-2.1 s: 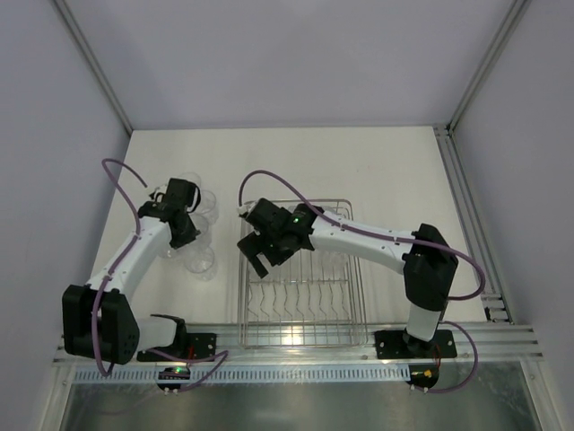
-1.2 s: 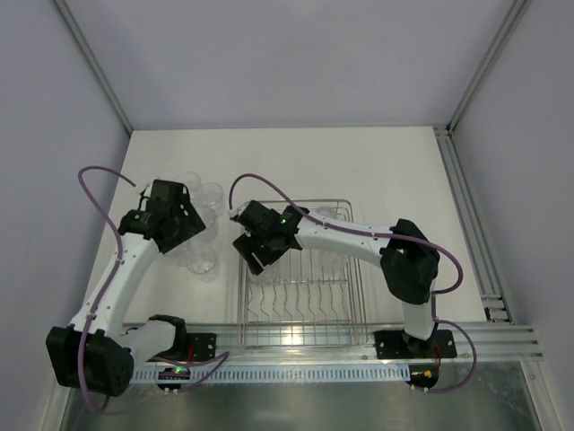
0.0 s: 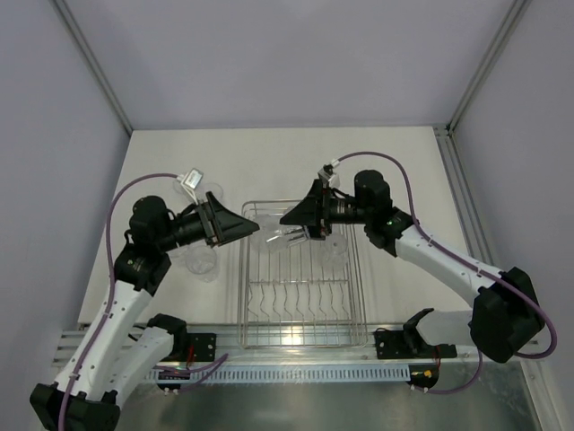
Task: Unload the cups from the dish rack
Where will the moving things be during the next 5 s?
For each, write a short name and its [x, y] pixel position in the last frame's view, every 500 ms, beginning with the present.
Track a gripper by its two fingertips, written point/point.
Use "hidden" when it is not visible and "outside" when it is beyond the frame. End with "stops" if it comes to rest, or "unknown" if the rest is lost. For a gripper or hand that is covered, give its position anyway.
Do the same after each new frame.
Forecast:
clear plastic cup: [283, 237] [285, 234] [279, 226] [198, 228] [167, 218] [168, 216] [169, 217] [172, 218] [174, 218] [174, 218] hidden
clear plastic cup: [334, 251] [334, 251] [334, 251] [334, 251] [334, 251] [334, 251] [334, 251] [332, 253] [327, 256] [313, 256] [291, 247]
robot's left gripper: [251, 230]/[258, 225] [275, 232]/[283, 227] [281, 222]/[282, 222] [205, 220]/[206, 220] [176, 206]/[177, 205] [174, 209]/[175, 208] [180, 213]/[181, 213] [182, 220]/[191, 215] [174, 220]/[196, 207] [200, 215]/[216, 199] [247, 223]/[251, 214]
robot's right gripper: [281, 222]/[288, 232] [281, 216]/[286, 228] [281, 209]/[288, 223] [300, 209]/[325, 211] [319, 246]/[350, 236] [323, 251]/[353, 239] [320, 254]/[349, 242] [317, 256]/[343, 245] [316, 255]/[337, 247] [303, 251]/[322, 247] [284, 233]/[290, 239]

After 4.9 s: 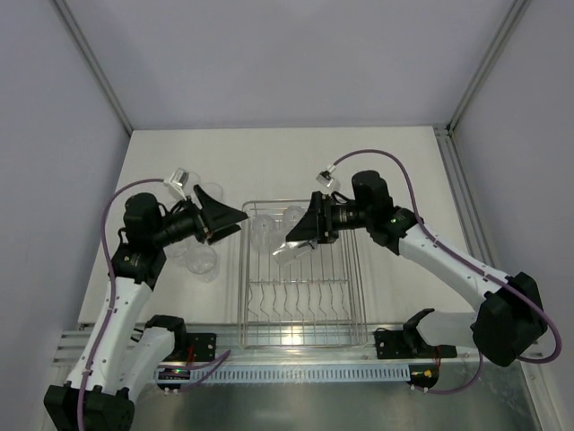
clear plastic cup: [293, 251] [284, 235] [282, 234] [268, 228] [205, 212] [146, 269] [160, 279] [169, 272] stops
robot's left gripper: [239, 226]/[245, 214] [259, 224]/[263, 213] [277, 220]/[278, 213] [273, 210]/[274, 209] [201, 192]/[203, 191] [140, 250]/[141, 249] [164, 259]/[165, 258] [173, 260]/[174, 259] [174, 266]/[182, 257] [172, 269]/[189, 250] [173, 257]/[189, 237]
robot's right gripper: [288, 238]/[297, 241] [281, 222]/[283, 230] [281, 222]/[283, 229] [280, 227]/[287, 235] [291, 241]/[304, 244] [296, 249]/[311, 250] [296, 245]/[317, 242] [305, 239]/[334, 231] [313, 239]/[341, 228] [311, 223]/[332, 215] [313, 226]/[335, 219]

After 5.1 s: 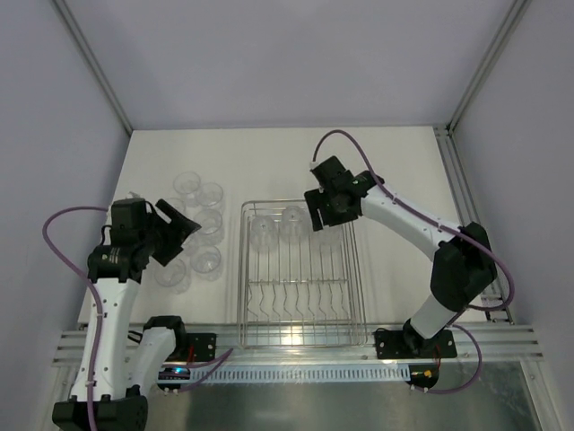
clear plastic cup: [328, 232] [311, 231] [295, 228] [290, 217] [287, 209] [258, 176] [244, 160] [239, 159] [235, 175] [231, 191] [231, 192]
robot's left gripper: [182, 247]/[199, 226] [233, 230]/[243, 211] [269, 225]/[274, 213] [270, 222]/[276, 209] [287, 215]/[287, 214] [269, 182]/[270, 182] [253, 153]/[254, 152] [246, 158]/[248, 158] [240, 179]/[241, 179] [228, 195]/[247, 193] [227, 183]/[251, 177]
robot's right gripper: [316, 228]/[338, 222] [309, 217]/[326, 218] [293, 208]/[302, 216] [289, 199]/[296, 209] [286, 196]/[291, 207] [298, 197]/[312, 209] [320, 217]/[347, 218] [306, 239]/[334, 229] [289, 229]/[316, 216] [280, 225]/[306, 213] [286, 225]/[305, 216]

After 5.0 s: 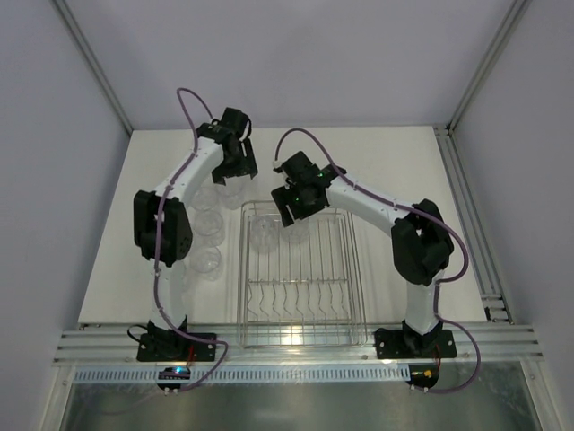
clear plastic cup: [231, 192] [231, 192] [231, 192] [231, 192] [231, 192] [231, 192] [231, 192] [231, 192] [229, 196] [229, 203] [230, 208]
clear plastic cup: [296, 226] [310, 228] [315, 215] [312, 208] [305, 203] [286, 191] [249, 182] [248, 161] [242, 172] [236, 180] [233, 183]
robot's left gripper: [227, 184]/[250, 178] [239, 188]/[267, 175] [285, 209]/[298, 192] [302, 210]/[307, 195] [314, 197]/[314, 196] [289, 176]/[291, 174] [252, 179]/[254, 178] [263, 154]/[265, 153] [252, 171]/[254, 171] [245, 182]/[257, 180] [238, 183]/[260, 176]
robot's right gripper: [286, 226]/[305, 216] [300, 224]/[321, 218] [310, 208]/[321, 215] [312, 193]/[318, 202] [312, 192]/[316, 202] [316, 196]/[334, 203] [289, 242]/[315, 230] [280, 237]/[306, 222] [261, 240]/[283, 221] [258, 243]/[280, 224] [259, 238]/[276, 224]

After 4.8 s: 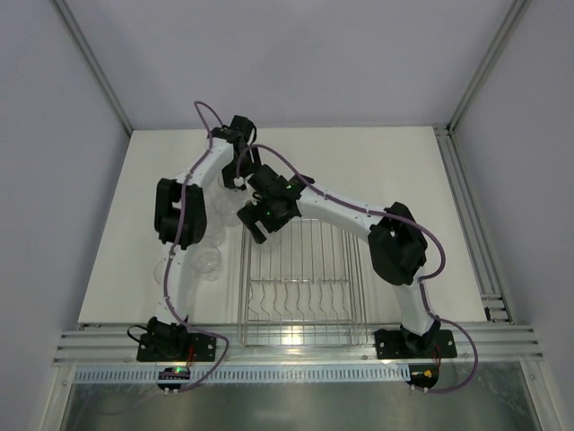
clear plastic cup: [266, 233] [273, 233] [303, 224] [306, 222] [307, 222] [307, 212] [300, 161] [265, 171] [257, 184] [255, 188] [255, 188]
robot's left gripper: [238, 191]/[259, 185] [238, 161]/[262, 151] [254, 187]/[271, 171] [280, 200]/[285, 184] [301, 213]/[304, 200] [313, 205]/[313, 204] [306, 138]/[307, 137] [274, 168]/[275, 168] [269, 185]/[270, 185] [258, 191]/[275, 191] [254, 180]/[284, 177]
robot's right gripper: [257, 242]/[278, 224] [264, 238]/[281, 225] [295, 226]/[313, 219] [304, 230]/[315, 230] [307, 224]/[316, 224] [307, 222]/[316, 221] [308, 222]/[325, 221] [314, 226]/[333, 223] stops

